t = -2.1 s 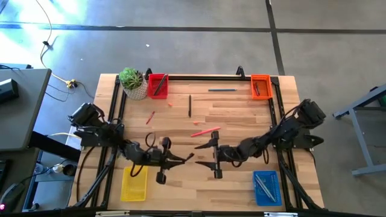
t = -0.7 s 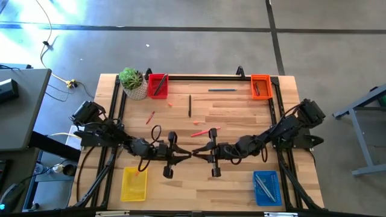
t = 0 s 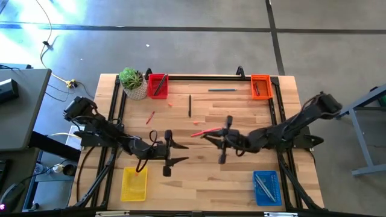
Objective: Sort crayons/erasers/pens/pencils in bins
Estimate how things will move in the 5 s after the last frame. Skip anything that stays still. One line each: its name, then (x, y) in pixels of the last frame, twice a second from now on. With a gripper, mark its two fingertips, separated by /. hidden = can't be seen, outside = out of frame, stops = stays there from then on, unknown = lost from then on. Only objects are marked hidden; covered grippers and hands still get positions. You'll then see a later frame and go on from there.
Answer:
black pen: (203, 137) (230, 147) (248, 165) hidden hidden hidden (269, 187) stops
robot's left gripper: (189, 148)/(189, 157) (189, 148)/(189, 154) (189, 150)/(189, 153) (189, 150)/(189, 152) (189, 150)/(189, 152) (187, 150)/(187, 152) (184, 148)/(184, 150) (183, 147)/(183, 147) (194, 126)/(195, 126) (197, 120)/(198, 124) (198, 121)/(198, 122)
robot's right gripper: (204, 136)/(204, 135) (227, 143)/(228, 142) (246, 167)/(247, 167) (262, 181)/(263, 181) (266, 185)/(268, 184) (267, 178)/(271, 174) (240, 145)/(240, 145) (211, 132)/(211, 132) (211, 133)/(211, 133) stops

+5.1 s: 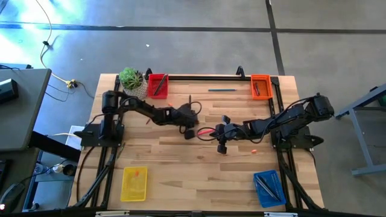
robot's left gripper: (198, 121)/(198, 122) (186, 133)/(186, 133) (160, 159)/(160, 159) (136, 175)/(136, 175) (128, 165)/(128, 165) (133, 181)/(133, 181) (136, 186)/(136, 186) (136, 186)/(135, 190) (135, 186)/(133, 192) (134, 177)/(134, 178) (147, 166)/(147, 166)

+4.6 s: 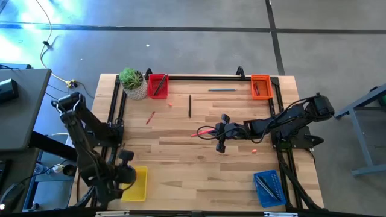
robot's left gripper: (135, 174)/(135, 174) (152, 166)/(152, 166) (156, 148)/(156, 148) (133, 143)/(133, 143) (144, 133)/(144, 134) (152, 115)/(153, 117) (150, 111)/(152, 115) (149, 114)/(151, 118) (155, 129)/(155, 132) (154, 135)/(153, 140) (153, 138)/(153, 139)

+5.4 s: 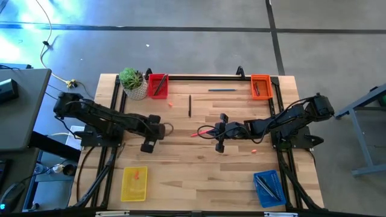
red crayon: hidden hidden (177, 133) (174, 133) (174, 134) (173, 133) (177, 134) (177, 132) (184, 124) (215, 93) hidden
robot's left gripper: (158, 137)/(158, 137) (177, 136)/(177, 136) (175, 129)/(175, 130) (174, 130)/(174, 130) (174, 131)/(174, 132) (173, 132)/(173, 132) (178, 135)/(178, 135) (178, 132)/(178, 136) (174, 127)/(174, 134) stops
robot's right gripper: (207, 133)/(207, 133) (207, 134)/(207, 134) (197, 133)/(197, 133) (179, 134)/(180, 129) (175, 135)/(177, 128) (175, 137)/(175, 130) (175, 137)/(175, 132) (175, 135)/(175, 134) (183, 126)/(183, 126) (228, 88)/(228, 88) (248, 77)/(248, 77)

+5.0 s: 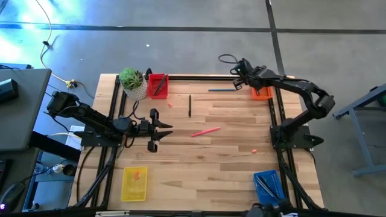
robot's left gripper: (173, 127)/(173, 131) (173, 127)/(173, 131) (173, 127)/(173, 131) (173, 127)/(173, 131) (173, 128)/(173, 132) (174, 129)/(174, 133) (176, 137)/(176, 138) (169, 156)/(169, 156) (145, 157)/(145, 157) (156, 156)/(156, 156) (181, 153)/(181, 153)
robot's right gripper: (248, 77)/(248, 77) (257, 81)/(258, 81) (258, 81)/(259, 80) (256, 80)/(259, 79) (233, 90)/(233, 90) (219, 110)/(219, 110) (218, 123)/(218, 123) (221, 130)/(221, 130) stops

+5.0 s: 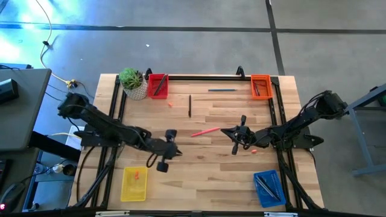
pink pen: (206, 131) (206, 131) (206, 131) (206, 131) (206, 131) (206, 133) (206, 137) (204, 142) (203, 145) stops
robot's left gripper: (182, 154)/(182, 155) (196, 152)/(195, 157) (197, 141)/(196, 147) (200, 137)/(199, 145) (197, 131)/(197, 137) (194, 134)/(194, 137) (192, 136)/(192, 136) (191, 140)/(191, 140) (190, 146)/(190, 146) (191, 141)/(190, 145) (189, 145)/(188, 146)

